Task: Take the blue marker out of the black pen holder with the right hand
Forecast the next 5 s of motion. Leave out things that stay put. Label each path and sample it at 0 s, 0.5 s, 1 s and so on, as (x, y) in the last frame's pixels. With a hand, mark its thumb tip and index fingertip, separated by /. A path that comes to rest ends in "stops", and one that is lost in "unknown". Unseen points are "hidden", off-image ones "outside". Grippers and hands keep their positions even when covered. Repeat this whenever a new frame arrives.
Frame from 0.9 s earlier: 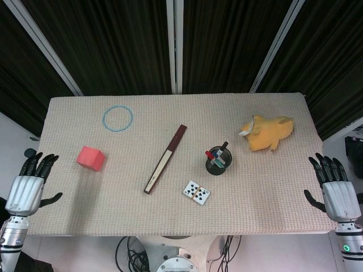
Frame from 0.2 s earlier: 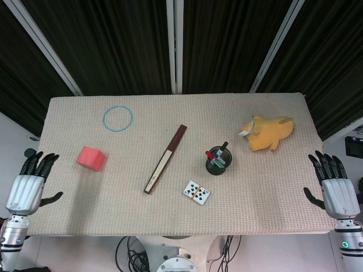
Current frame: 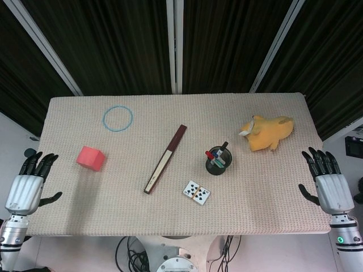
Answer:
blue marker: (214, 159) (214, 159) (214, 159) (214, 159) (214, 159) (214, 159) (214, 159) (215, 160) (219, 159) (233, 157) (265, 169)
left robot hand: (62, 193)/(58, 155) (61, 193)/(57, 155) (60, 194)/(57, 156) (58, 194)/(54, 157) (56, 194)/(52, 156) stops
right robot hand: (299, 185)/(302, 152) (264, 173)/(256, 141) (234, 170)/(223, 141) (223, 164)/(215, 144) (220, 162)/(214, 149) (219, 161)/(213, 152) (217, 160)/(213, 153) (218, 160)/(215, 153) (222, 159)/(220, 153) (235, 160)/(231, 153) (264, 172)/(261, 165)

